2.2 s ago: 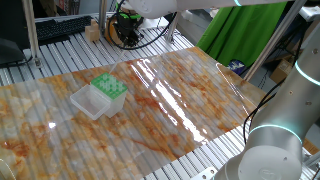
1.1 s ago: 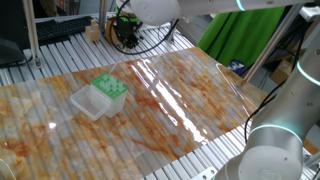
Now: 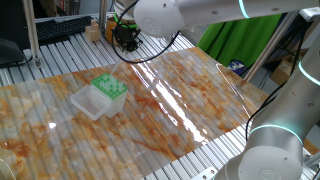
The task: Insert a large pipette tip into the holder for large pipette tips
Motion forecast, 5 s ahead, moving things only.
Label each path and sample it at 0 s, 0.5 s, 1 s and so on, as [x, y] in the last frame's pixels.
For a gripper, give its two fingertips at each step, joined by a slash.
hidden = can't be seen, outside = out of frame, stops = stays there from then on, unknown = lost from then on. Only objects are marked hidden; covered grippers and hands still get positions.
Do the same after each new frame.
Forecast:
clear large pipette tip: [118, 65] [117, 66] [117, 66] [116, 67] [116, 68] [116, 69] [113, 77] [110, 85] stops

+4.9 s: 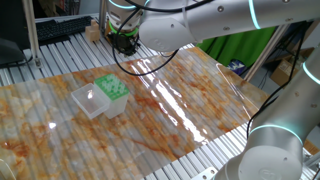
gripper: [119, 52]/[126, 56] [120, 51]/[127, 56] [128, 51]/[128, 51] [128, 51]/[128, 51] [128, 51]/[128, 51] [129, 51]/[131, 51] [131, 52]/[135, 52] [133, 53]/[137, 53] [134, 54]/[138, 53] stops

